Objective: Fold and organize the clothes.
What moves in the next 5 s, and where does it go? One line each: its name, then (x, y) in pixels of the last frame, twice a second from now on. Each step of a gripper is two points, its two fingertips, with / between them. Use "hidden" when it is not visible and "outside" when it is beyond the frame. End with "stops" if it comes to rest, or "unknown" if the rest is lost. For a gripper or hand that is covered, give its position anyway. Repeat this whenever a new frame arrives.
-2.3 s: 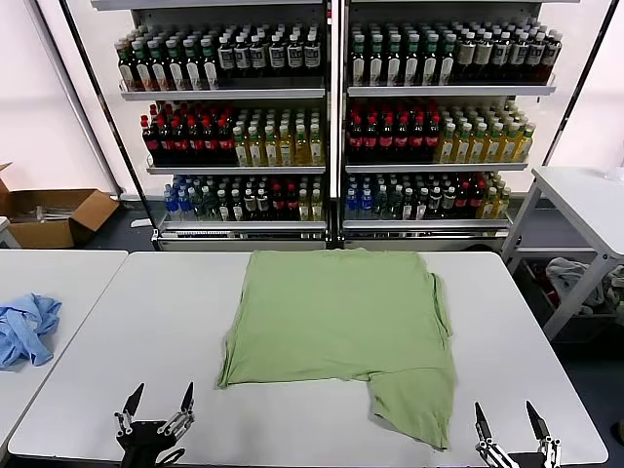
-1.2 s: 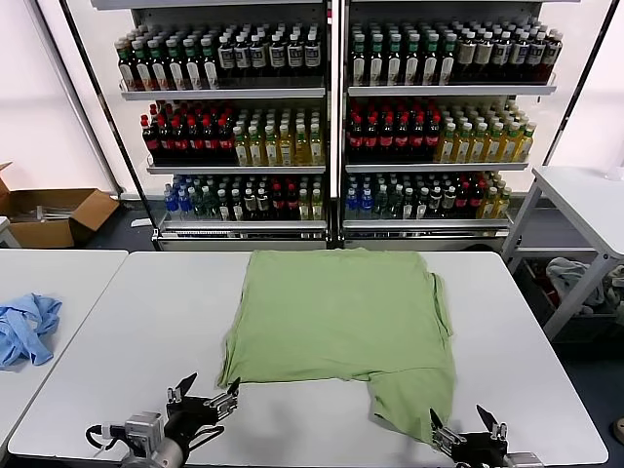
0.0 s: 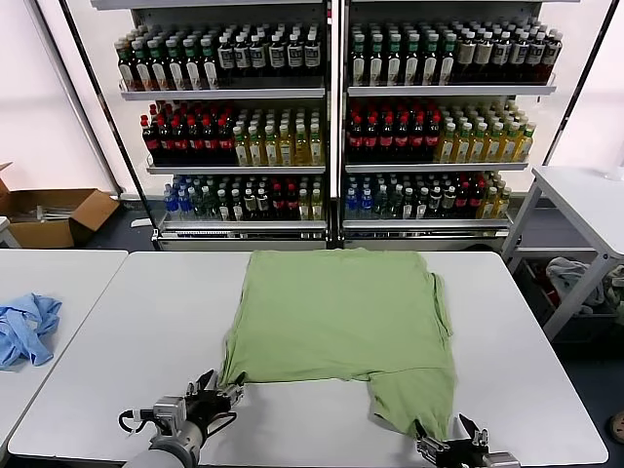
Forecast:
light green polo shirt: (346, 325) (346, 325) (344, 321) (342, 300) (342, 291) stops
robot's left gripper: (216, 373)/(245, 374) (232, 379)/(239, 379) (228, 359)/(230, 359) (227, 316)/(229, 316) (245, 292)/(247, 292) (250, 278)/(253, 278) (231, 270)/(254, 272) (214, 293)/(250, 297) (208, 311)/(244, 315) (211, 317)/(245, 318) (228, 313)/(253, 314)
robot's right gripper: (456, 424)/(416, 428) (436, 421)/(422, 423) (442, 369)/(439, 369) (441, 313)/(439, 313) (430, 276)/(428, 276) (423, 273)/(415, 275) (436, 270)/(407, 276) (449, 305)/(412, 310) (466, 330)/(429, 330) (464, 330)/(428, 328) (452, 328)/(427, 327)

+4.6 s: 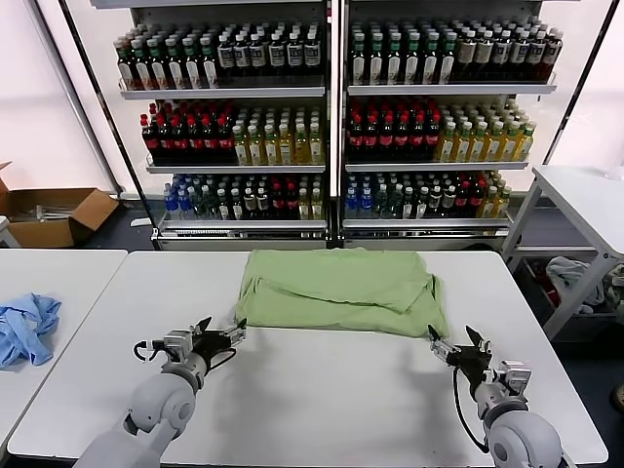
light green polo shirt: (341, 289) (341, 289) (341, 289) (341, 292) (335, 316) (330, 357) (331, 374) stops
robot's left gripper: (214, 317)/(248, 317) (231, 313)/(253, 313) (242, 313)/(254, 313) (245, 319)/(247, 319) (217, 342)/(219, 342) (193, 401)/(196, 402) (174, 414)/(196, 416) (172, 345)/(218, 350) (186, 299)/(225, 306) (201, 309)/(235, 317) (209, 311)/(241, 316)
robot's right gripper: (463, 329)/(427, 327) (450, 329)/(427, 328) (436, 330)/(431, 330) (441, 329)/(438, 329) (447, 371)/(444, 372) (457, 419)/(454, 420) (475, 418)/(448, 424) (472, 334)/(430, 340) (426, 266)/(393, 271) (399, 262)/(369, 271) (390, 269)/(361, 280)

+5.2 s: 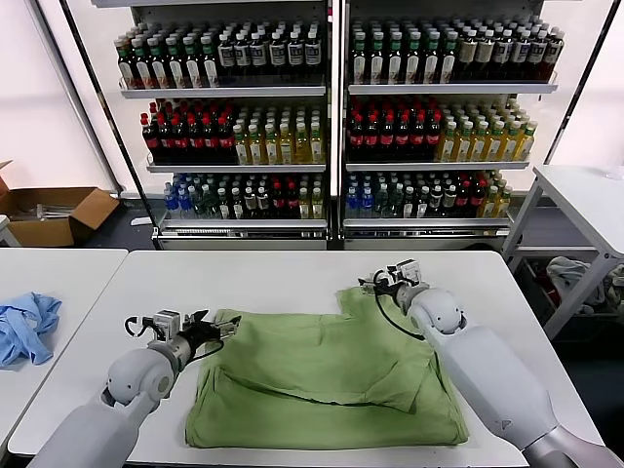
light green polo shirt: (331, 376) (331, 376) (331, 376) (330, 375) (322, 369) (323, 381) (323, 394) (326, 400) stops
robot's left gripper: (209, 311)/(241, 316) (212, 315)/(237, 318) (228, 320)/(233, 322) (226, 308)/(228, 309) (206, 306)/(208, 306) (207, 341)/(209, 342) (212, 365)/(214, 366) (202, 380)/(211, 383) (169, 348)/(204, 357) (165, 381)/(210, 386) (178, 392)/(221, 390)
robot's right gripper: (388, 273)/(359, 284) (382, 285)/(359, 294) (374, 292)/(369, 294) (386, 277)/(384, 278) (394, 285)/(391, 286) (393, 329)/(390, 331) (414, 363)/(411, 364) (436, 374)/(427, 377) (481, 360)/(445, 359) (507, 345)/(460, 345) (519, 360)/(470, 361)

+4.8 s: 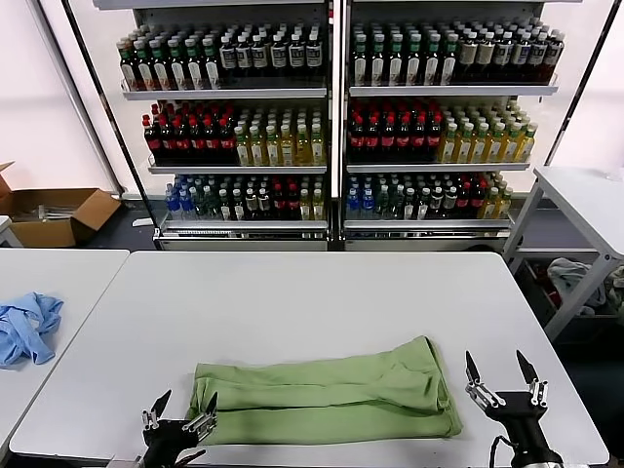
light green polo shirt: (326, 400) (326, 400) (329, 399) (317, 393) (230, 376) (226, 377) (243, 378) (248, 379) stops
robot's left gripper: (174, 390)/(218, 392) (187, 393)/(228, 389) (206, 391)/(233, 387) (207, 373)/(212, 372) (118, 335)/(121, 334) (148, 318)/(151, 318) (246, 338)/(249, 338) (282, 347)/(285, 348) (303, 352)/(326, 359) (246, 334)/(288, 342) (180, 348)/(221, 348)

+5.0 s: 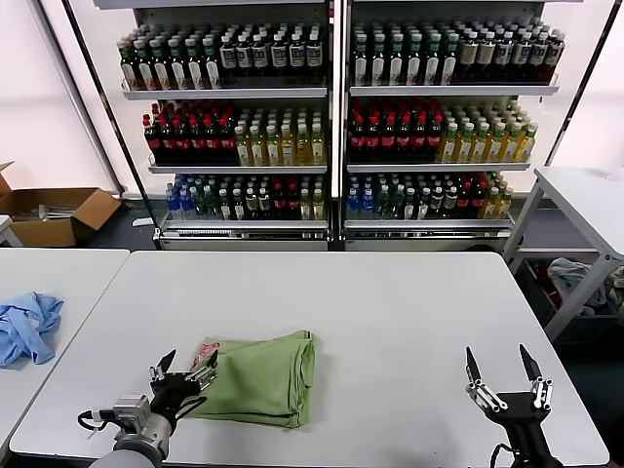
light green polo shirt: (248, 380) (249, 380) (253, 380) (249, 376) (144, 329) (137, 333) (212, 339) (244, 346) stops
robot's left gripper: (180, 348)/(221, 348) (175, 368)/(214, 366) (200, 370)/(224, 369) (202, 357)/(206, 357) (121, 298)/(124, 298) (137, 297)/(141, 297) (257, 328)/(260, 328) (283, 295)/(304, 303) (207, 274)/(255, 283) (181, 292)/(230, 300) (174, 299)/(222, 307)
robot's right gripper: (516, 349)/(466, 351) (515, 349)/(465, 351) (515, 349)/(464, 350) (510, 345)/(460, 346) (502, 332)/(453, 335) (505, 320)/(456, 323) (503, 320)/(453, 323) (492, 314)/(443, 318) (429, 307)/(389, 311) (341, 326)/(306, 336) (314, 335)/(292, 342)

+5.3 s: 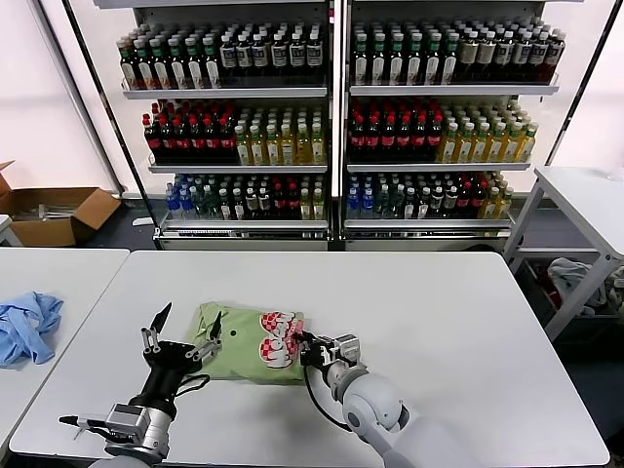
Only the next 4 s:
light green polo shirt: (243, 343) (282, 340) (321, 336) stops
robot's left gripper: (172, 303)/(221, 311) (172, 305)/(220, 313) (172, 308)/(220, 315) (179, 309)/(227, 317) (184, 324)/(231, 332) (172, 346)/(220, 352) (168, 349)/(216, 355) stops
robot's right gripper: (302, 337)/(293, 340) (313, 331)/(311, 332) (374, 323)/(370, 324) (444, 294)/(419, 298) (522, 339)/(471, 341) (534, 381)/(479, 380) (533, 393)/(478, 392) (532, 395)/(477, 394) (528, 395)/(474, 395)

